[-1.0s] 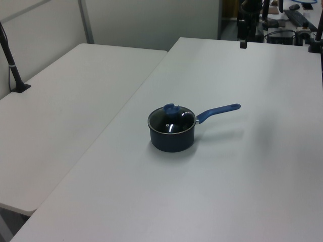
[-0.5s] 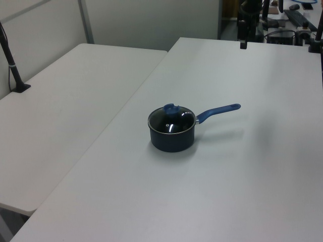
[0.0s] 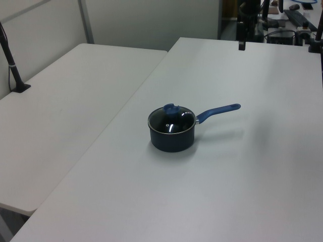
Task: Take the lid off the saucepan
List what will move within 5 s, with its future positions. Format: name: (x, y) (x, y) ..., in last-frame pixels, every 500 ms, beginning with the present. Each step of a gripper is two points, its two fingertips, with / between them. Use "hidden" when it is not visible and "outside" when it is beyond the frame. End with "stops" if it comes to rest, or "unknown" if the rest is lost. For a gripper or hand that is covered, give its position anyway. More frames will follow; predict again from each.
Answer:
glass lid with blue knob: (172, 119) (172, 119) (172, 119) (172, 119) (172, 119) (172, 120) (171, 119) (169, 109) (182, 83) (207, 84) (218, 102)
gripper: (250, 39)/(242, 50) (221, 51)/(214, 60) (198, 79)/(186, 88) (187, 99)/(171, 109) (183, 104)/(168, 115) (177, 107)/(163, 117) (175, 109)/(164, 116) (172, 96)/(161, 102) (185, 72)/(175, 78) (212, 74)/(205, 81) (220, 92)/(214, 98)

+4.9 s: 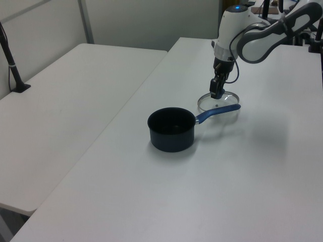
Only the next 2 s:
gripper: (219, 91)/(214, 98) (221, 87)/(213, 97) (228, 62)/(218, 73) (237, 49)/(228, 60) (242, 51)/(232, 62)

